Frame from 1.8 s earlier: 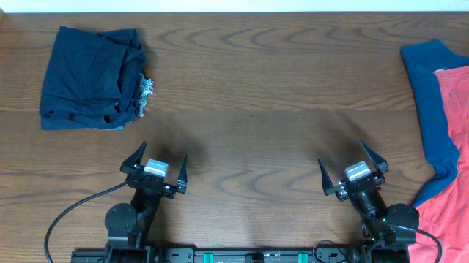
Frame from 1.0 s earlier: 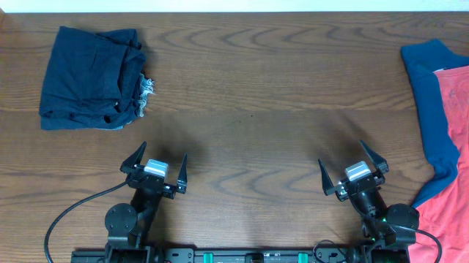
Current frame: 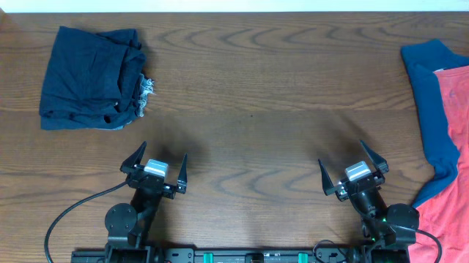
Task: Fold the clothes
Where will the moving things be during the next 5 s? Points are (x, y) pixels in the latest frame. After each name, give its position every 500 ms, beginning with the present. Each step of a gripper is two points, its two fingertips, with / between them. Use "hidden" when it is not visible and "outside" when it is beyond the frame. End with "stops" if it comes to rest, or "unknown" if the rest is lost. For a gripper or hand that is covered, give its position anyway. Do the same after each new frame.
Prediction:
coral red T-shirt: (449, 186) (449, 186) (449, 186) (449, 186) (449, 186) (449, 186) (449, 186) (449, 186) (449, 186) (449, 184) (441, 175)
robot's left gripper: (148, 143)/(186, 155) (148, 143)/(186, 155) (148, 143)/(186, 155) (148, 143)/(186, 155) (149, 144)/(186, 154) (163, 149)/(196, 159) (151, 128)/(187, 135) (155, 111)/(191, 112) (161, 113)/(195, 113) stops
robot's right gripper: (320, 160)/(358, 142) (320, 160)/(358, 142) (320, 160)/(358, 142) (320, 160)/(358, 142) (318, 161)/(355, 142) (314, 163)/(349, 146) (323, 151)/(358, 142) (319, 119)/(350, 121) (416, 87)/(443, 109) (444, 127)/(459, 145) (405, 106)/(408, 109)

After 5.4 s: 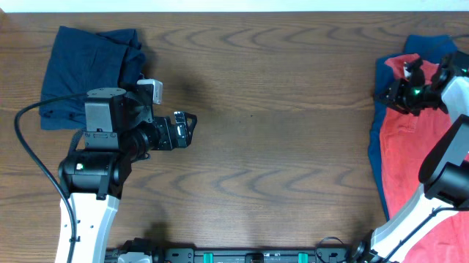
coral red T-shirt: (427, 161) (427, 161) (426, 160) (425, 159) (425, 158) (430, 163) (435, 168) (435, 168) (433, 166) stops
blue garment: (421, 142) (421, 142) (419, 141) (418, 140) (418, 140) (423, 146) (428, 151) (429, 151) stops
robot's right gripper: (374, 97)/(379, 100) (407, 99)/(409, 100) (363, 93)/(363, 93) (395, 89)/(410, 98) (412, 118)/(423, 129) (439, 132)/(439, 132) (464, 145)/outside (428, 111)/(428, 111) (422, 97)/(422, 97) (423, 74)/(427, 82) (439, 92)/(447, 106)

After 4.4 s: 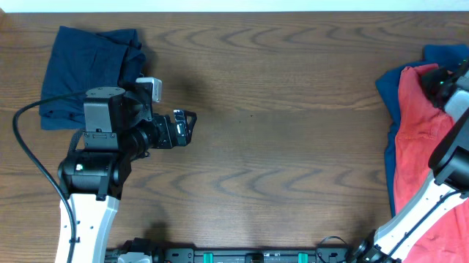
coral red T-shirt: (432, 164) (432, 164) (432, 164) (432, 164) (432, 164) (432, 164) (433, 163) (438, 158) (427, 144) (352, 100) (320, 107)
robot's left gripper: (160, 114)/(195, 115) (159, 110)/(194, 112) (157, 113)/(193, 115) (159, 117)/(194, 118) (159, 117)/(194, 118) (159, 117)/(194, 118) (159, 117)/(194, 118) (159, 117)/(194, 118) (125, 111)/(167, 107) (66, 100)/(118, 87) (102, 100)/(148, 94)
robot's right gripper: (426, 75)/(428, 81) (435, 79)/(443, 92) (431, 136)/(440, 151) (431, 133)/(437, 146) (430, 133)/(435, 144) (432, 130)/(436, 140) (429, 124)/(429, 124) (463, 84)/(463, 84) (431, 4)/(431, 4) (168, 96)/(186, 91) (266, 66)/(289, 67)

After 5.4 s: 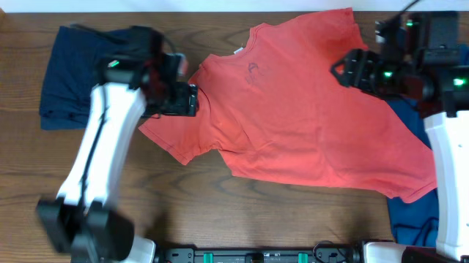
coral red T-shirt: (293, 113) (293, 113) (290, 113) (289, 113) (289, 113) (289, 113) (289, 113) (289, 113) (276, 116) (260, 119) (244, 122)
blue garment: (427, 148) (427, 148) (427, 148) (429, 150) (431, 154) (441, 175) (441, 181) stops
folded navy clothes stack: (92, 79) (92, 79) (86, 80) (82, 80) (79, 80) stops
robot's left gripper: (174, 107)/(199, 108) (195, 126)/(196, 126) (143, 134)/(144, 134) (145, 137)/(146, 136) (160, 114)/(163, 114) (172, 118)/(179, 117) (172, 116)/(184, 116) (212, 94)/(217, 96) (186, 112)/(187, 112) (154, 134)/(155, 134) (143, 116)/(146, 116)
robot's right gripper: (338, 70)/(362, 80) (373, 81)/(402, 96) (371, 89)/(399, 105) (375, 88)/(391, 98) (383, 102)/(390, 106) outside outside (419, 64)/(434, 80) (408, 74)/(432, 89) (383, 131)/(405, 145) (378, 146)/(395, 158)

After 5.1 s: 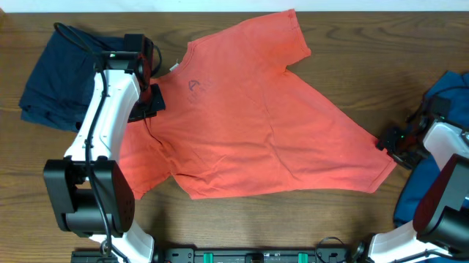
coral red T-shirt: (240, 123) (279, 112) (310, 104) (305, 106) (301, 109) (266, 112) (262, 113) (264, 115) stops
robot's left gripper: (142, 116)/(145, 115) (143, 118)/(146, 117) (152, 111)/(159, 110) (202, 103)/(212, 105) (216, 126)/(218, 126) (162, 130)/(163, 130) (163, 130)/(170, 130) (149, 107)/(158, 106) (147, 109)/(157, 108) (147, 114)/(157, 113) (147, 113)/(157, 112)
robot's right gripper: (379, 147)/(394, 158) (409, 110)/(409, 110) (448, 21)/outside (403, 71)/(430, 96) (387, 97)/(415, 121) (373, 117)/(396, 136) (357, 114)/(374, 128) (355, 126)/(355, 126) (362, 55)/(369, 61) (342, 92)/(355, 102) (358, 109)/(360, 110)

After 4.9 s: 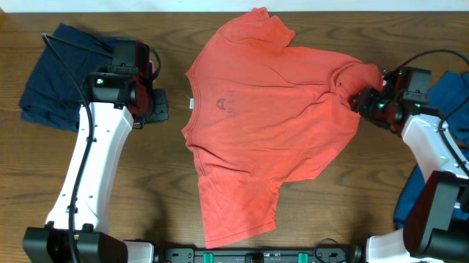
robot's right gripper: (351, 100)/(361, 107) (355, 96)/(355, 96) (339, 99)/(343, 103) (356, 55)/(362, 59) (353, 101)/(354, 103) (354, 110)/(359, 116) (358, 109)/(363, 114) (361, 110)/(367, 115) (356, 111)/(360, 114) (358, 111)/(361, 114) (360, 110)/(364, 114)

